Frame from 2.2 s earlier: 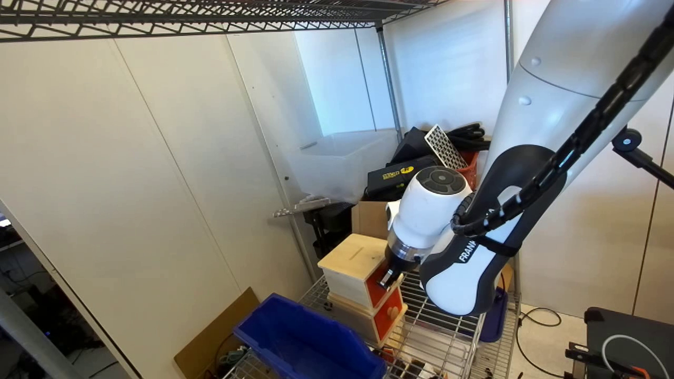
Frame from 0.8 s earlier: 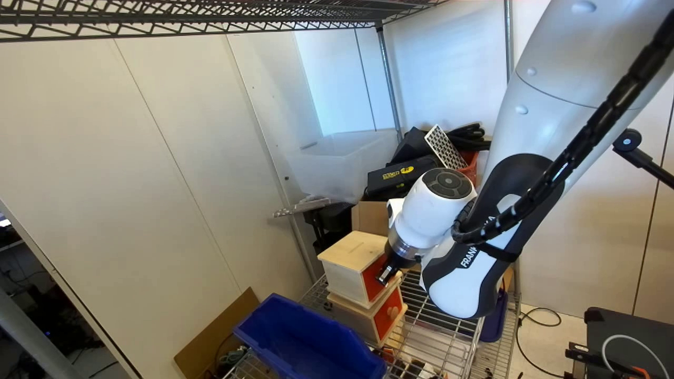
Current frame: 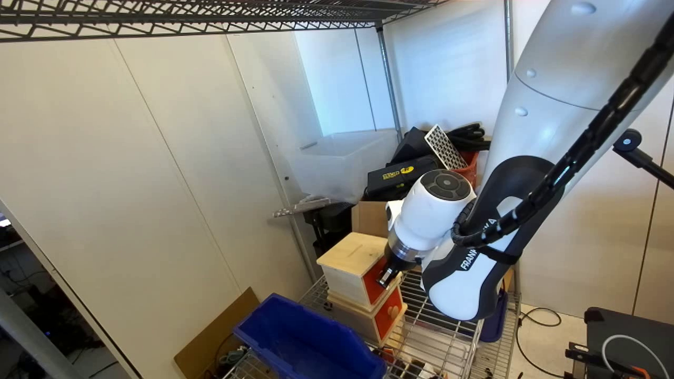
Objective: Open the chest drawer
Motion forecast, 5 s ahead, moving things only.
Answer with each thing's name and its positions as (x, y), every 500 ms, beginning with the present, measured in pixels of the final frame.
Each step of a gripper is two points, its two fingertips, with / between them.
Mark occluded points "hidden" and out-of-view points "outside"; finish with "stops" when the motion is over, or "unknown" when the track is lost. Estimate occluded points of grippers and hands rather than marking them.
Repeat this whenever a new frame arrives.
gripper: (389, 274)/(384, 281) (390, 275)/(385, 283) (390, 275)/(385, 283) (390, 276)/(385, 283) (393, 278)/(388, 286) (393, 278)/(388, 286) (394, 279)/(390, 286) (398, 280)/(394, 288) (399, 280)/(394, 288) stops

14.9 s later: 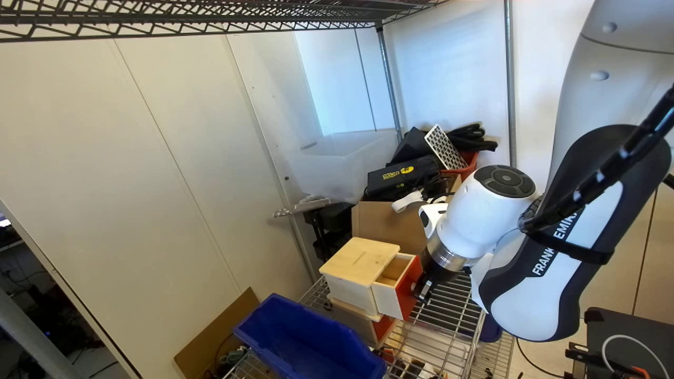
gripper: (420, 286)/(416, 295) (420, 286)/(416, 295) (421, 287)/(417, 296) (422, 287)/(418, 296) (422, 287)/(418, 295) (424, 276)/(412, 300) (425, 271)/(410, 301) (424, 271)/(410, 301) (423, 269)/(409, 300) (424, 266)/(409, 296) (423, 264)/(408, 294)

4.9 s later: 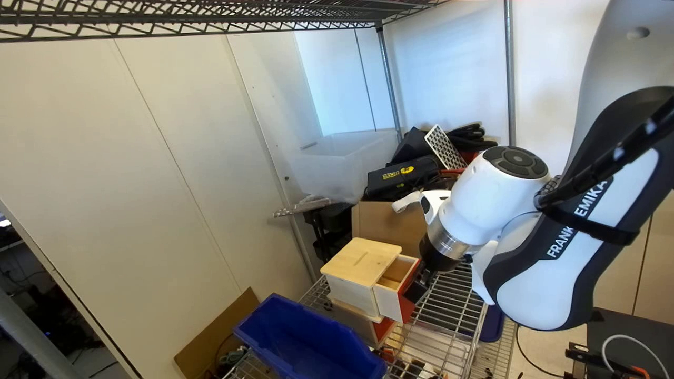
gripper: (423, 264)/(408, 295) (423, 261)/(407, 291) (434, 265)/(419, 297) (451, 264)/(437, 294) (459, 266)/(448, 300) (464, 280)/(460, 320) (476, 296)/(479, 341) (475, 301)/(481, 351) (468, 307)/(474, 360) stops

